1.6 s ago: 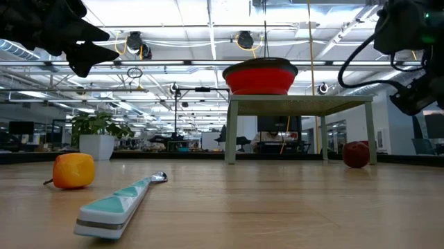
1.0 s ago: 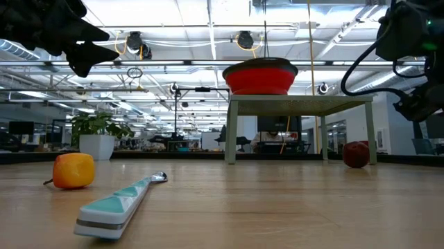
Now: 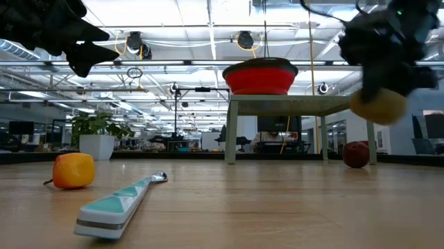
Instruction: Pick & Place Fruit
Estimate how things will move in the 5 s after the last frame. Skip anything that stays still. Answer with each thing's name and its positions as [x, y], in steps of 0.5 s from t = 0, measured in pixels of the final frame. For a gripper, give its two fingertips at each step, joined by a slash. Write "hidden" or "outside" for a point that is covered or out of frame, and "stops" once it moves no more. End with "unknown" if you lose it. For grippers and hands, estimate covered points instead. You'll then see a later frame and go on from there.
yellow round fruit: [378, 105] hidden hidden hidden hidden hidden hidden [301, 3] [283, 10] [268, 36] [264, 55]
robot's left gripper: [119, 55]/[110, 37] [119, 55]/[110, 37] [119, 55]/[109, 37] [119, 55]/[109, 37] [119, 55]/[109, 37] [119, 55]/[109, 37] [119, 55]/[110, 38] [122, 58]/[115, 42] stops
robot's right gripper: [366, 105]/[380, 116] outside/[278, 18] outside outside outside outside [290, 3]/[305, 9] outside/[309, 0] [276, 3]/[289, 6] [261, 30]/[271, 36] [255, 51]/[265, 60]

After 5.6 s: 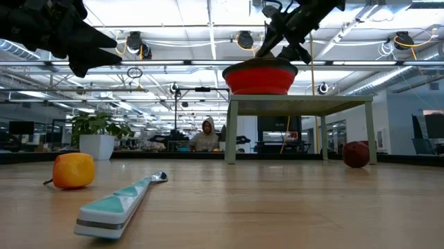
robot's right gripper: [259, 56]/[268, 66] [259, 57]/[268, 66] [258, 59]/[268, 69] [257, 41]/[267, 54] [277, 23]/[280, 31] [296, 17]/[296, 17] [329, 24]/[329, 24] [347, 31]/[348, 32] [346, 33]/[354, 40] [343, 39]/[361, 54] [350, 64]/[375, 75]

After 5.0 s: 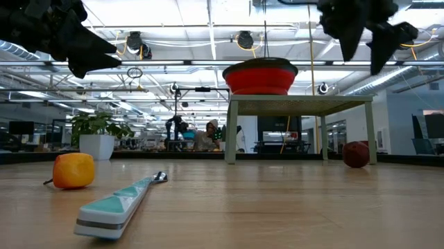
dark red apple: [356, 154] [356, 154] [356, 154] [356, 154] [356, 154] [356, 154] [356, 154] [356, 154] [359, 154] [367, 154] [359, 128]
robot's right gripper: [350, 64]/[375, 75] [372, 115]/[408, 116] [359, 128]/[398, 130] [348, 125]/[385, 129] [341, 127]/[378, 131] [339, 138]/[375, 141] [334, 144]/[370, 146] [336, 153]/[371, 158] [341, 157]/[375, 161] [348, 158]/[368, 160] [337, 136]/[356, 143]

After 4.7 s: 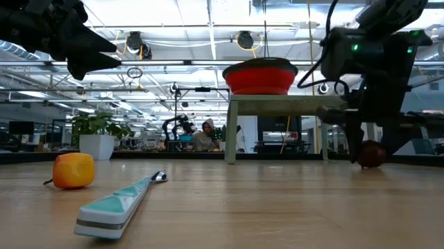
dark red apple: [370, 154] [341, 93] [313, 39] hidden hidden hidden hidden hidden hidden hidden [280, 18]
robot's right gripper: [352, 161]/[373, 163] [316, 94]/[330, 109] [285, 8]/[289, 31] outside outside outside outside outside outside outside outside

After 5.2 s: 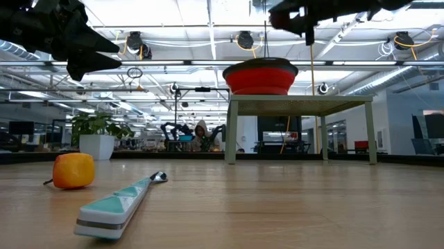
dark red apple: [280, 18] [268, 44] hidden hidden hidden hidden hidden hidden hidden hidden hidden
robot's right gripper: [270, 10]/[272, 22] [258, 41]/[263, 48] [253, 62]/[258, 66] [252, 76]/[258, 79] [251, 74]/[257, 78] [250, 64]/[257, 69] [258, 24]/[259, 29] outside outside outside [381, 32]/[381, 32]

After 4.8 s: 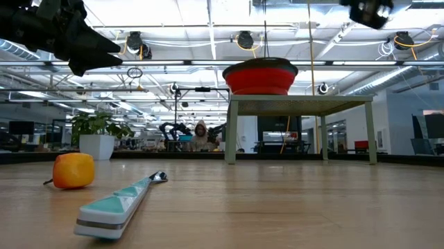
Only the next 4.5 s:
robot's right gripper: [340, 6]/[340, 6] [437, 67]/[437, 67] outside outside outside outside outside outside outside outside

